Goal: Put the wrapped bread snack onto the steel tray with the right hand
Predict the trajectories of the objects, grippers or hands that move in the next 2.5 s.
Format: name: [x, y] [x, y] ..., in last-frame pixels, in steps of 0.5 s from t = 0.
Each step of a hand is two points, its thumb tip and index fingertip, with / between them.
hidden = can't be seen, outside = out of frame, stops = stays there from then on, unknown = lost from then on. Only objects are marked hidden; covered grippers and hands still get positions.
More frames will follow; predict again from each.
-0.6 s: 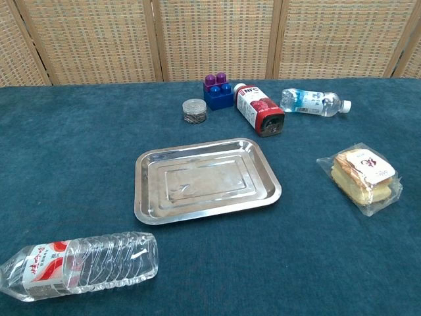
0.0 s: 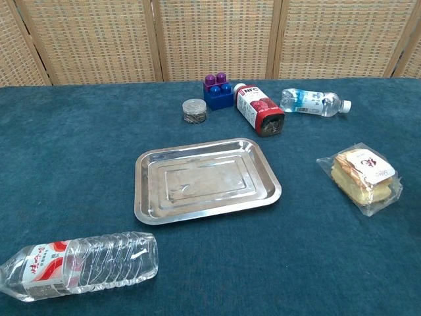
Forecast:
wrapped bread snack: [362, 178] [362, 177] [350, 170] [284, 148] [192, 167] [180, 179]
right robot hand: outside [399, 184]/[335, 125] [377, 180]/[323, 141] [305, 157]/[257, 117] [210, 169]/[161, 127] [209, 157]/[149, 101]

